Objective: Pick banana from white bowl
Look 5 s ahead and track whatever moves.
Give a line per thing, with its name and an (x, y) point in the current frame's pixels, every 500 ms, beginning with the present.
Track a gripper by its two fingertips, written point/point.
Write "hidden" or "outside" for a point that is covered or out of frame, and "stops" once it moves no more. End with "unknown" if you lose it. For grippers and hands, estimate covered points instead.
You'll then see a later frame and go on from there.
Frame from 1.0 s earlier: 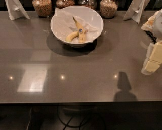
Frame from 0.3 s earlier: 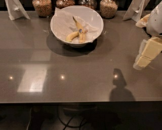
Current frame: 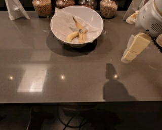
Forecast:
robot gripper: (126, 62)/(123, 60) (110, 53)/(107, 50) (101, 46)/(98, 44) (94, 43)/(91, 40) (85, 40)/(83, 37) (79, 36)/(77, 34) (77, 32)/(76, 30) (77, 28)/(77, 27) (80, 25)/(83, 30) (77, 29)/(82, 34) (75, 31)/(83, 37)

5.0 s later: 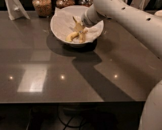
yellow banana with blue sticker: (81, 30) (81, 30) (81, 30) (81, 30) (80, 31) (80, 31) (80, 31) (80, 31) (80, 31) (80, 29) (80, 26)
robot gripper: (75, 31)/(83, 37) (76, 33)/(84, 40) (78, 34)/(85, 40) (79, 36)/(85, 39) (78, 36)/(84, 38) (78, 36)/(83, 37) (78, 36)/(82, 36) (78, 36)/(82, 35) (78, 36)/(82, 35) (78, 31)/(82, 30) (78, 27)/(82, 26)

